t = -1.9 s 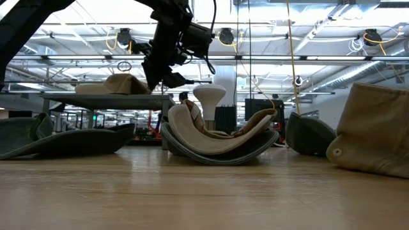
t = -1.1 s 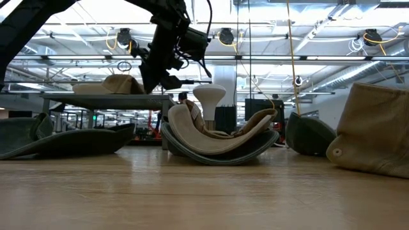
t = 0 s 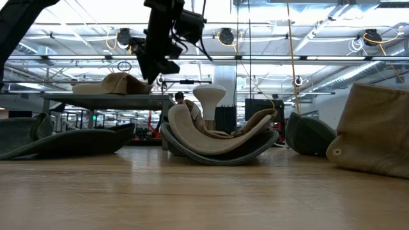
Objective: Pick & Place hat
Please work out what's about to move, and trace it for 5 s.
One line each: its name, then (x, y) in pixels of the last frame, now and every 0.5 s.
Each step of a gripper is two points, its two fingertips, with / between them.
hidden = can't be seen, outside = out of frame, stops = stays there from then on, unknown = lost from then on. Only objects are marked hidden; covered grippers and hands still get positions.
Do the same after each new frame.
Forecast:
tan baseball cap: (113, 84) (113, 85) (113, 85) (106, 86) (100, 86) stops
robot's left gripper: (143, 78)/(148, 82) (130, 59)/(141, 62) (114, 75)/(124, 78) (94, 87)/(105, 93) (91, 86)/(102, 92) (90, 86)/(100, 92) (100, 70)/(113, 72) (155, 39)/(162, 28) (169, 1)/outside outside outside

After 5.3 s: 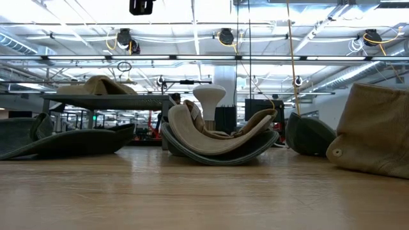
tan baseball cap: (377, 131) (377, 131) (377, 131) (377, 131) (377, 129) (370, 120) (353, 88) (311, 13) (283, 3) (257, 12) (238, 16)
robot's right gripper: outside outside outside outside outside outside outside outside outside (273, 16)/(273, 16) (258, 19)/(257, 19)

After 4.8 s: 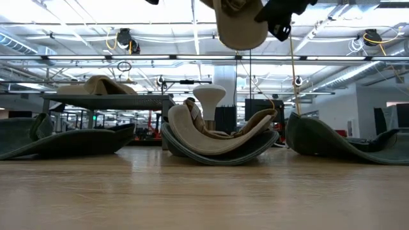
tan baseball cap: (238, 17) (236, 14) (232, 18) (227, 22) (206, 26) (171, 31) (138, 35) (120, 40) (113, 47) (104, 52) (96, 57)
robot's left gripper: outside outside outside outside outside outside outside (119, 12)/(122, 10) (113, 14)/(115, 13) (96, 13)/(99, 13) (90, 25)/(93, 26)
robot's right gripper: (260, 20)/(260, 20) (255, 15)/(255, 15) (255, 16)/(255, 16) (256, 15)/(255, 16) (262, 4)/(259, 15) outside outside outside outside stops

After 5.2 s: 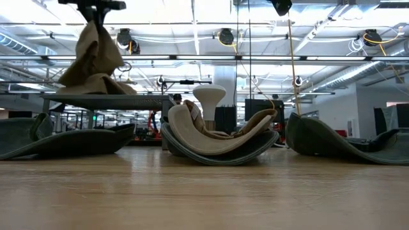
tan baseball cap: (93, 59) (93, 64) (93, 69) (94, 74) (95, 77) stops
robot's left gripper: (97, 34)/(100, 34) (108, 46)/(111, 46) (107, 52)/(109, 53) (115, 68)/(117, 68) (118, 84)/(121, 84) (117, 84)/(126, 85) (128, 64)/(138, 63) (147, 52)/(155, 46) (170, 29)/(176, 18) (185, 10)/outside (188, 1)/outside
robot's right gripper: outside outside outside outside outside outside outside outside outside/(264, 10) (264, 27)/(276, 45) (267, 50)/(281, 71)

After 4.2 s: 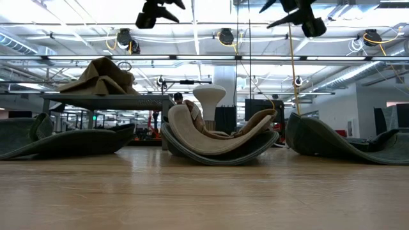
tan baseball cap: (220, 130) (220, 130) (220, 130) (220, 130) (220, 130) (220, 130) (220, 130) (219, 118) (215, 89) (225, 62) (243, 36)
robot's left gripper: (179, 20)/(184, 8) (188, 5)/outside outside outside outside outside outside outside outside outside outside
robot's right gripper: (263, 10)/(270, 23) (268, 36)/(280, 56) (263, 60)/(278, 82) (266, 84)/(282, 106) (260, 90)/(277, 111) (258, 102)/(275, 120) (257, 103)/(272, 119) (266, 113)/(267, 114) (261, 90)/(261, 90) (266, 24)/(266, 24) outside

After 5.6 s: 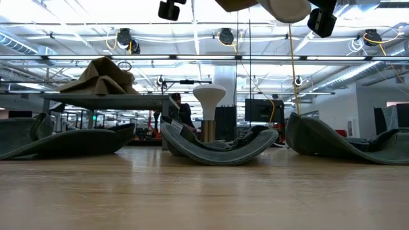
tan baseball cap: (265, 4) (266, 7) (268, 6) (252, 14) (213, 36) (183, 37) (159, 26) (135, 23) (114, 24) (105, 37) (102, 37)
robot's left gripper: outside outside outside outside (192, 7)/(193, 5) outside outside outside outside (100, 7)/(101, 7) (93, 8)/(94, 8)

